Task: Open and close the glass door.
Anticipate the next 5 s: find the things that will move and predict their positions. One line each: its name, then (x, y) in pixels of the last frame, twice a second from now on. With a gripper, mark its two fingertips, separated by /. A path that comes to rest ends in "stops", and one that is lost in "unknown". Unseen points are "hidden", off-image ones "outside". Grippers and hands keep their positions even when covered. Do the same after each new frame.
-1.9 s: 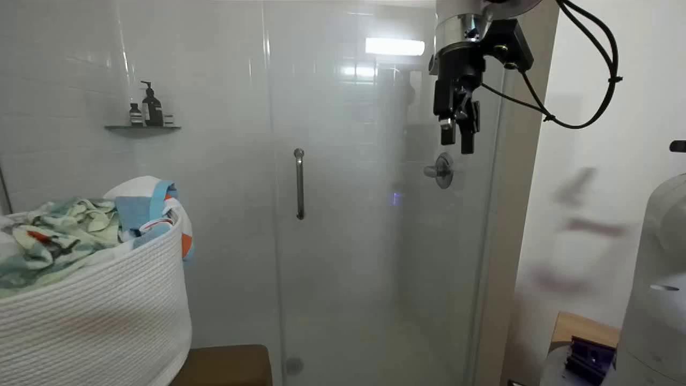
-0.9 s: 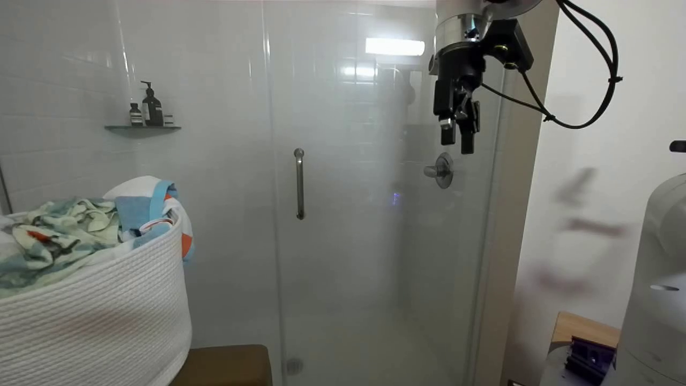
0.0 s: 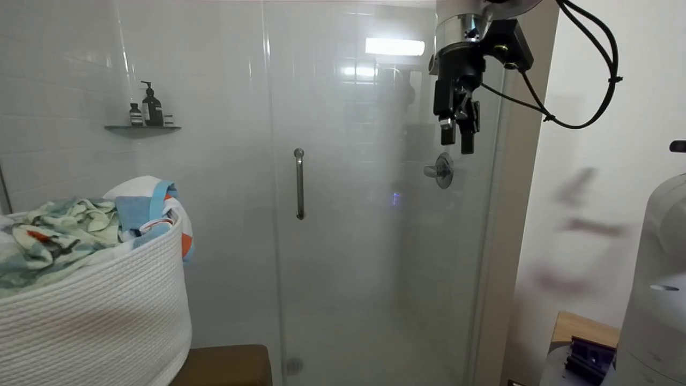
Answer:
gripper: (468, 154)/(449, 146) (468, 154)/(449, 146) (468, 154)/(449, 146) (468, 154)/(449, 146) (468, 154)/(449, 146) (468, 154)/(449, 146) (468, 154)/(449, 146) (438, 159)/(417, 154) (389, 166)/(367, 167) (370, 161)/(348, 164) (367, 158)/(345, 161)

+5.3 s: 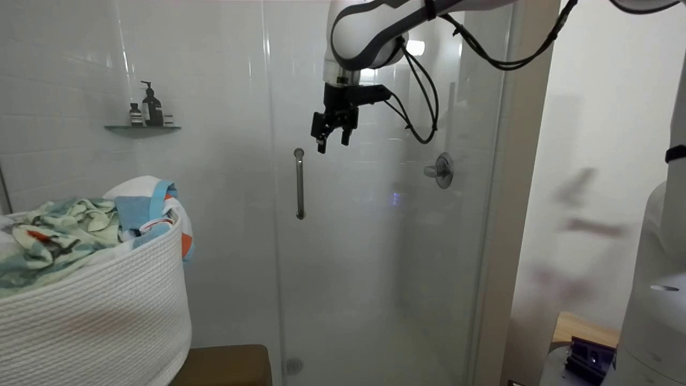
gripper: (344, 145)/(323, 153) (359, 126)/(338, 136) (375, 108)/(355, 113) (375, 110)/(354, 114) (366, 131)/(345, 134) (351, 158)/(332, 159) (333, 166)/(315, 166) (327, 165)/(307, 165) (318, 174)/(299, 171) (311, 184)/(291, 181) (299, 183)/(282, 181)

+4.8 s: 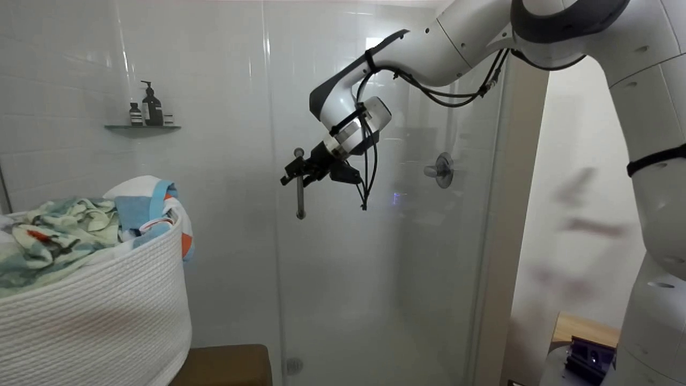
glass shower door with metal handle: (383, 191) (383, 191) (383, 191) (383, 191) (383, 191) (383, 191) (384, 191) (389, 191) (393, 191) (397, 191) (399, 191)
gripper: (302, 185)/(283, 183) (294, 183)/(278, 180) (288, 183)/(277, 177) (287, 182)/(279, 175) (286, 183)/(278, 176) (285, 188)/(277, 180) (291, 196)/(284, 187) (302, 202)/(297, 192) (316, 208)/(316, 195) (325, 211)/(328, 197) (331, 214)/(336, 200)

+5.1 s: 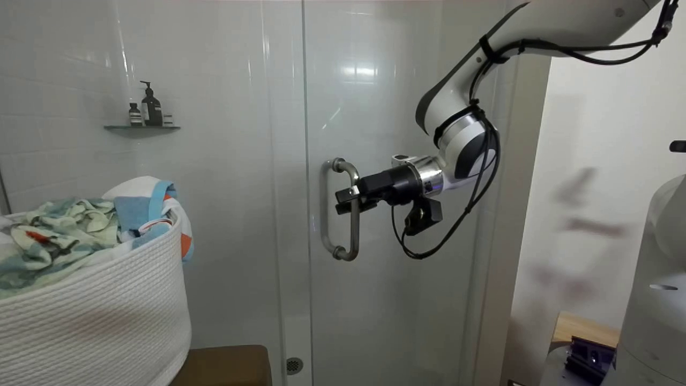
gripper: (332, 214)/(337, 200) (334, 214)/(338, 200) (344, 218)/(348, 205) (369, 220)/(372, 209) (385, 208)/(380, 204) (393, 193)/(379, 194) (437, 163)/(418, 169) (479, 130)/(457, 137) (482, 115)/(460, 116) (496, 72)/(477, 62) (498, 69)/(480, 58)

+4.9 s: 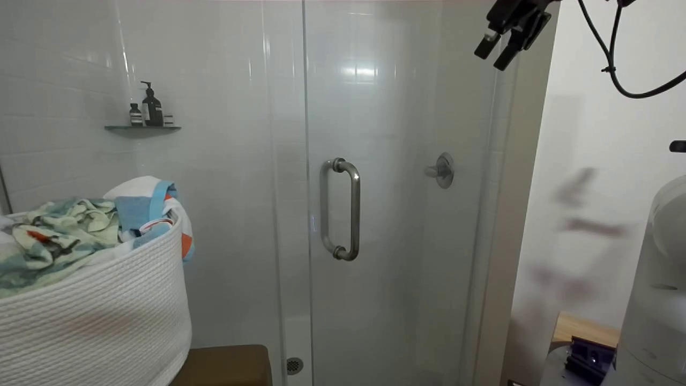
gripper: (498, 69)/(480, 58) (498, 69)/(480, 58) (498, 69)/(480, 58) (490, 71)/(470, 61) (462, 74)/(441, 63) (445, 66)/(427, 52) (425, 59)/(409, 44) (401, 69)/(385, 57) (387, 83)/(369, 76) (383, 82)/(365, 78) (380, 80)/(363, 76)

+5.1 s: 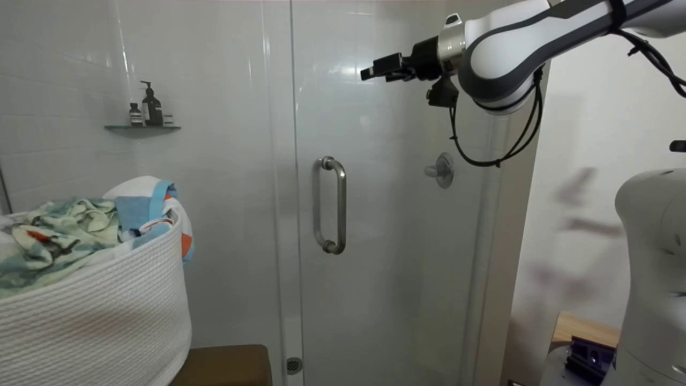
gripper: (379, 81)/(362, 76) (375, 82)/(357, 76) (372, 86)/(355, 79) (368, 87)/(351, 82) (350, 91)/(334, 83) (331, 101)/(312, 93) (340, 109)/(317, 110) (354, 97)/(329, 91) (366, 128)/(342, 124) (400, 162)/(377, 163) (403, 144)/(380, 146)

